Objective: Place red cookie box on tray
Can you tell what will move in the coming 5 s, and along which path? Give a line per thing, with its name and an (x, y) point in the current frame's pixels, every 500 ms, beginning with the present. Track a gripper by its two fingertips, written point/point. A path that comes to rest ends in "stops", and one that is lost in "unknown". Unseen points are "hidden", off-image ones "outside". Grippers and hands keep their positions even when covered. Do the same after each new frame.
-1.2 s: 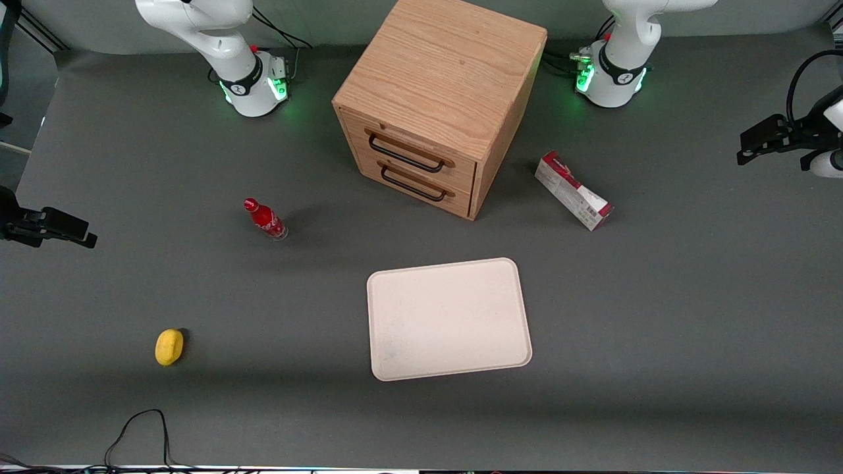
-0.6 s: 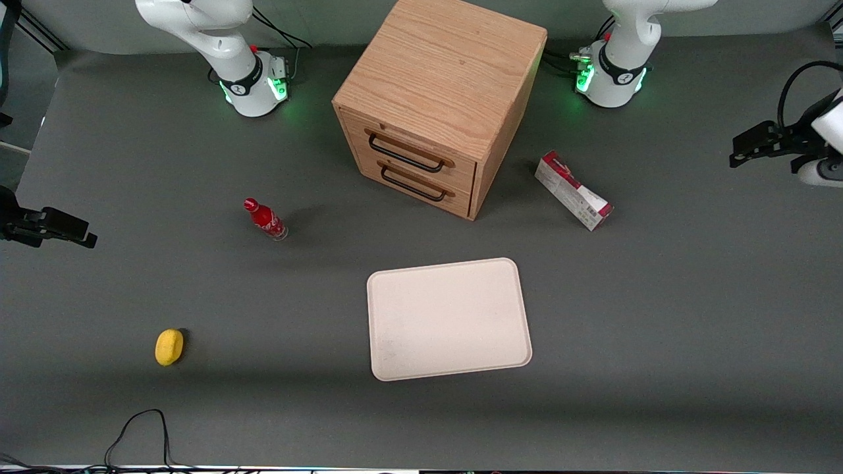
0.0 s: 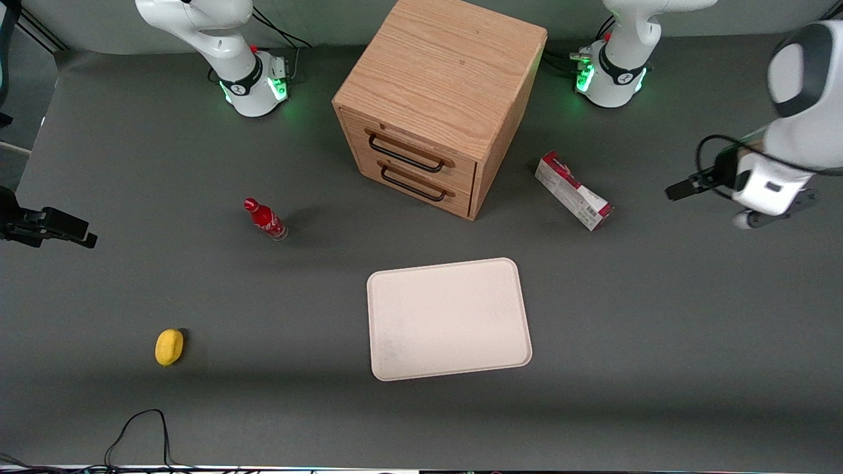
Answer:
red and white cookie box: (573, 191) (573, 191) (573, 191) (573, 191) (588, 203) (635, 226) (624, 258) (570, 291) (525, 312) (516, 305) (510, 303)
gripper: (667, 194)/(706, 178) (587, 204)/(613, 179) (563, 202)/(585, 179) (566, 196)/(574, 187) (576, 200)/(578, 199) (635, 229)/(638, 228) (623, 253)/(626, 252) (544, 301)/(547, 301) (518, 313)/(520, 313) (509, 303)/(512, 302) (504, 307)/(514, 306)

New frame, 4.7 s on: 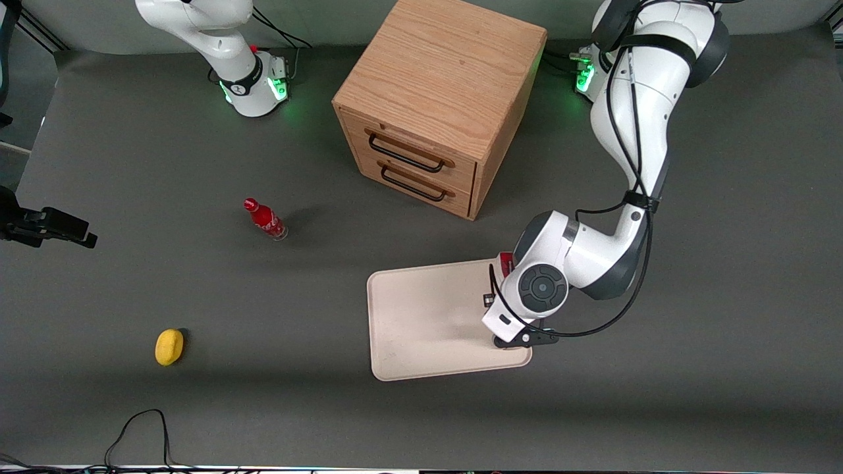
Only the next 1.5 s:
gripper: (508, 301)/(510, 301) (499, 312)/(520, 310) (548, 307)/(595, 301) (664, 229)/(720, 228)

